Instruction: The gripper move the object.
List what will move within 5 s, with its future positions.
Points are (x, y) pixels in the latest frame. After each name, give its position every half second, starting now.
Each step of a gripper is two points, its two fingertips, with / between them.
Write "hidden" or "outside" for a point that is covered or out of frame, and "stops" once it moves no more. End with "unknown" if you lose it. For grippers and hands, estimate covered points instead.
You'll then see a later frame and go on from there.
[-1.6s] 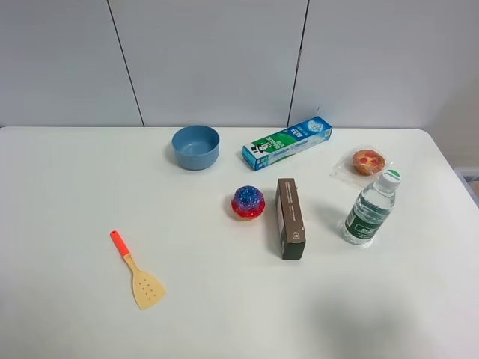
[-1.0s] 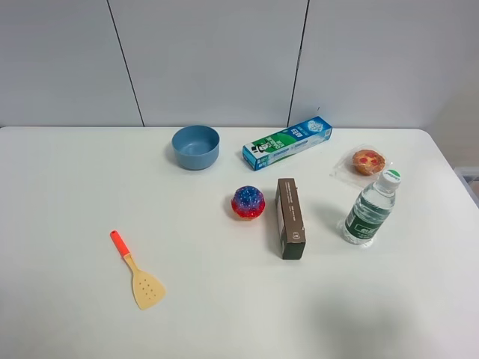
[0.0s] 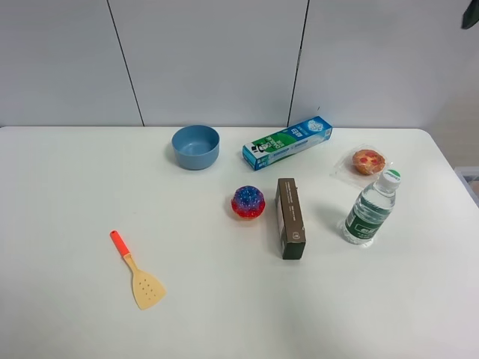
pastry in clear plastic wrapper: (364, 165) (364, 165) (364, 165) (364, 166) (364, 162) (342, 119) (233, 55) (152, 176) (167, 209) (174, 223) (173, 222)
black robot gripper: (464, 28)/(478, 33) (411, 86)/(440, 90) (358, 143)/(400, 147) (346, 160)/(391, 163) (349, 163)/(383, 164) (326, 120)/(354, 117) (212, 60)/(242, 48) (135, 183)/(160, 165) (151, 217)/(171, 197) (161, 233)/(180, 211) (156, 231)/(184, 203)

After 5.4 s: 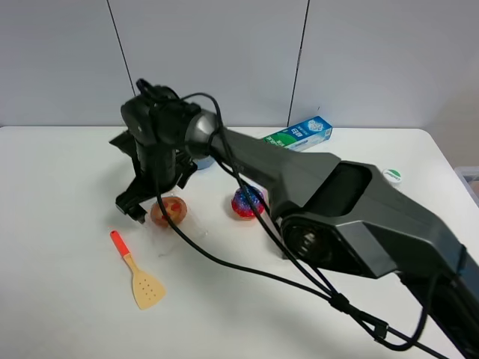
black robot gripper: (142, 222)/(182, 188) (91, 101)/(160, 69) (83, 40)/(165, 11) outside outside outside outside outside outside outside outside

